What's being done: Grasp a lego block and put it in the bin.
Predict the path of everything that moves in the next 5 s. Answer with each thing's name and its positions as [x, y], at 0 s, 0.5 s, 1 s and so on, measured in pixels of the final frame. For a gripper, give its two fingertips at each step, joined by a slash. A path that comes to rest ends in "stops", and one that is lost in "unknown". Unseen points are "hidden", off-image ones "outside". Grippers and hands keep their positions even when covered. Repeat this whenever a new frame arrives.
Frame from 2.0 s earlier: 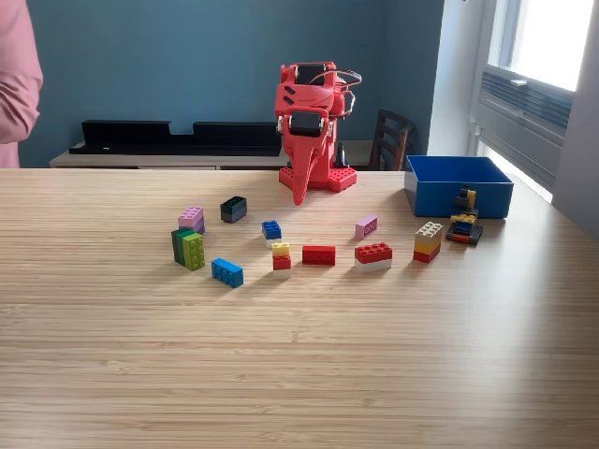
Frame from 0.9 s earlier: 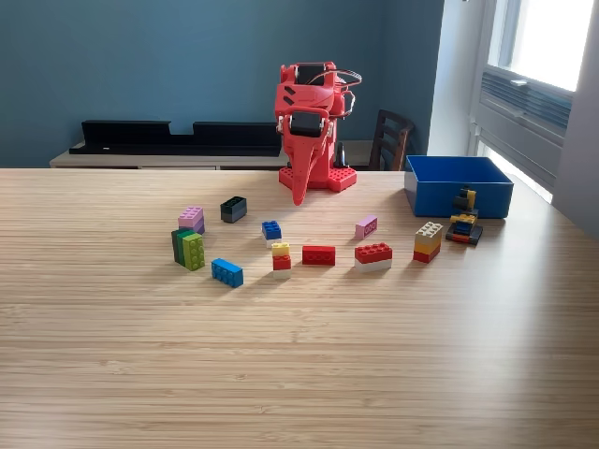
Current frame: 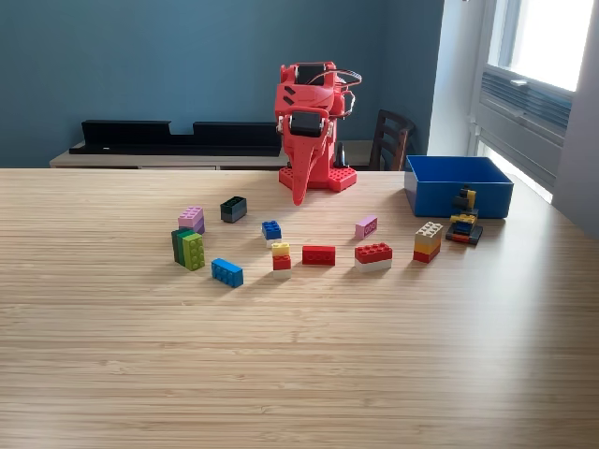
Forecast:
pink lego brick: [366, 226] [366, 226] [366, 226] [366, 226] [366, 226] [366, 226] [366, 226] [366, 226] [375, 207] [413, 172] [438, 151]
gripper: [296, 212]/[296, 211] [296, 212]/[296, 211] [311, 212]/[312, 206] [343, 191]/[351, 181] [349, 192]/[367, 196] [349, 208]/[369, 218] [363, 229]/[384, 241] [372, 234]/[375, 236] [359, 212]/[362, 214] [405, 170]/[409, 172] [440, 154]/[445, 155]

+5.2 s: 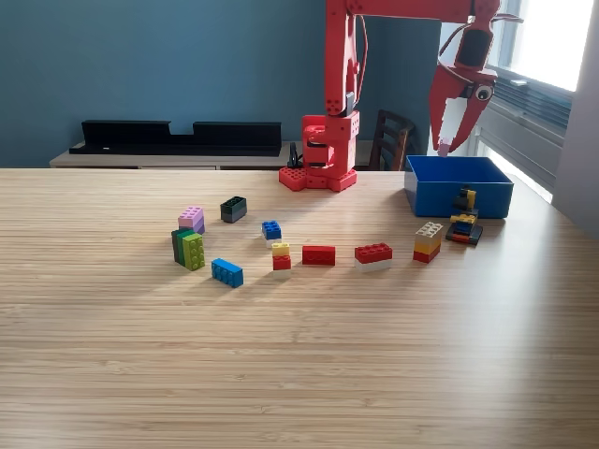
gripper: [440, 152]/[445, 153] [438, 153]/[478, 162] [450, 150]/[457, 151] [433, 151]/[433, 151] [393, 160]/[393, 160] [394, 165]/[394, 165] [342, 174]/[342, 174] [325, 211]/[323, 215] [324, 224]/[320, 233] [324, 233]/[321, 240] [323, 245]/[320, 254]

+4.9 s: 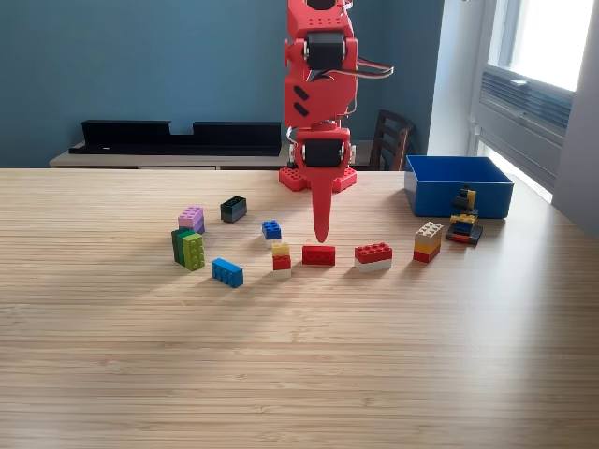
red lego brick: [318, 255] [319, 253] [330, 241] [385, 190] [434, 147] [461, 139] hidden hidden hidden hidden hidden
gripper: [324, 238]/[321, 246] [317, 258]/[314, 269] [318, 257]/[317, 259] [326, 219]/[325, 221] [440, 150]/[444, 151] [459, 144]/[463, 145] [456, 146]/[493, 150] [455, 148]/[457, 148] [394, 164]/[394, 164] [385, 176]/[385, 176] [364, 182]/[364, 182]

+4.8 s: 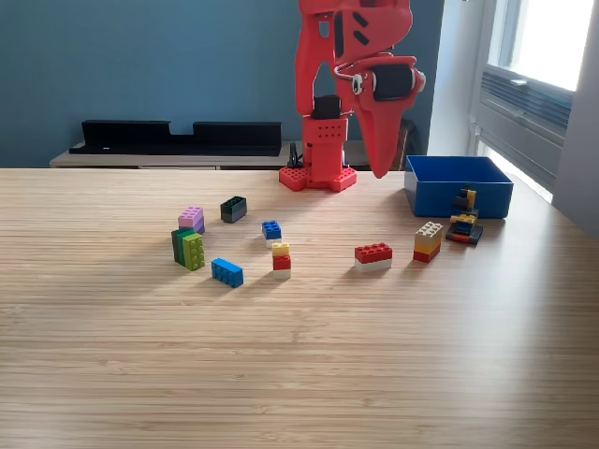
pink and purple lego stack: [192, 222] [192, 222] [192, 222] [192, 222] [192, 222] [192, 222] [192, 222] [192, 222] [189, 221] [190, 220] [206, 200]
gripper: [382, 179]/[382, 179] [316, 183]/[316, 183] [239, 199]/[239, 199] [233, 209]/[233, 209] [225, 210]/[211, 211] [213, 205]/[186, 206] [204, 210]/[170, 210] [205, 223]/[176, 222] [195, 231]/[174, 229] [189, 233]/[181, 232] [203, 213]/[195, 213]

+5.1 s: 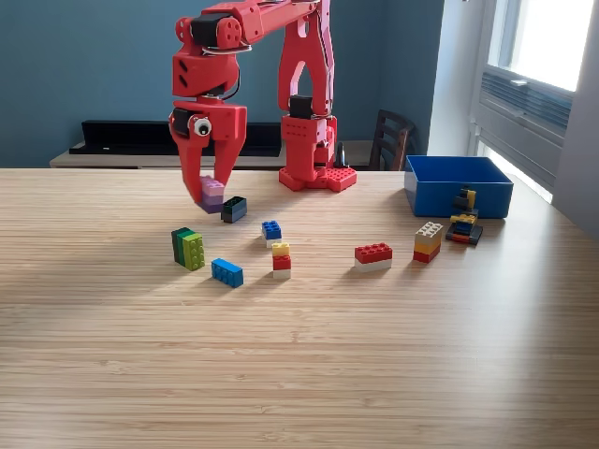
pink and purple lego stack: [210, 195] [348, 156] [391, 162] [434, 167] [464, 182] [468, 186] stops
gripper: [209, 204]/[201, 205] [339, 167]/[339, 169] [444, 148]/[451, 150] [449, 142]/[457, 143] [449, 145]/[486, 150] [438, 151]/[466, 158] [414, 156]/[435, 162] [406, 159]/[425, 165] [422, 161]/[446, 164] [419, 175]/[457, 184] [419, 186]/[466, 194]

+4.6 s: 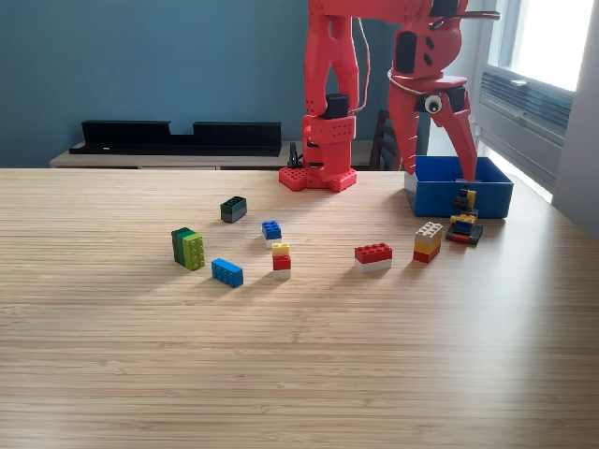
black and yellow lego assembly: [464, 220] [464, 220] [464, 220] [464, 218] [462, 215] [478, 191] [492, 171] [493, 147] [478, 133] [464, 146] [455, 168]
gripper: [415, 178]/[455, 189] [420, 187]/[467, 195] [425, 227]/[468, 246] [443, 232]/[484, 248] [448, 230]/[467, 238] [467, 201]/[487, 207] [480, 183]/[501, 188] [484, 159]/[505, 162] [467, 140]/[487, 143] [459, 143]/[482, 147] [461, 142]/[478, 145]

